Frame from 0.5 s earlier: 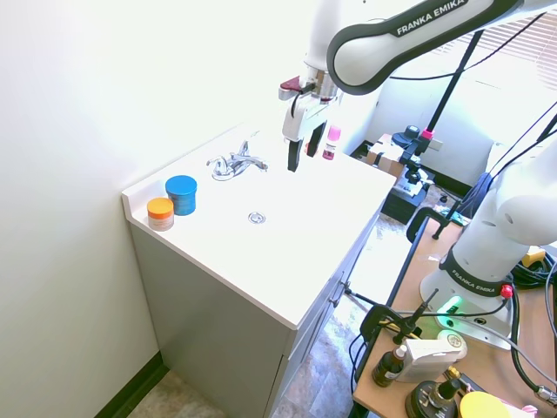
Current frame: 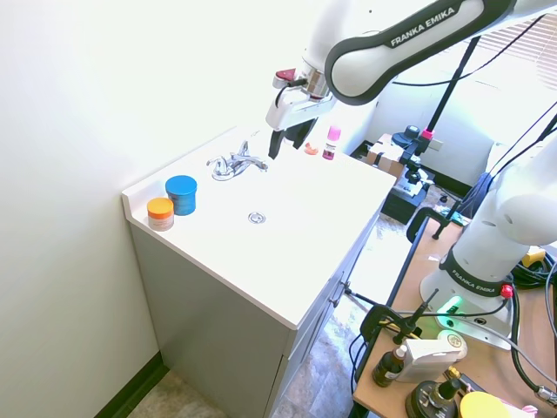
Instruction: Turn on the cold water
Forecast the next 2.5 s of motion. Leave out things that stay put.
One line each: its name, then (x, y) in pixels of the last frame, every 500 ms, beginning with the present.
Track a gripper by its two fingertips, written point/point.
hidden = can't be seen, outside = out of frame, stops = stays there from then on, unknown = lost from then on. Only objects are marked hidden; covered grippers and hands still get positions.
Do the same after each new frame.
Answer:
robot gripper: (272, 159)/(296, 148) (249, 136)/(275, 129) (242, 130)/(268, 124) (247, 133)/(273, 126) (254, 137)/(279, 129) (261, 144)/(285, 134)

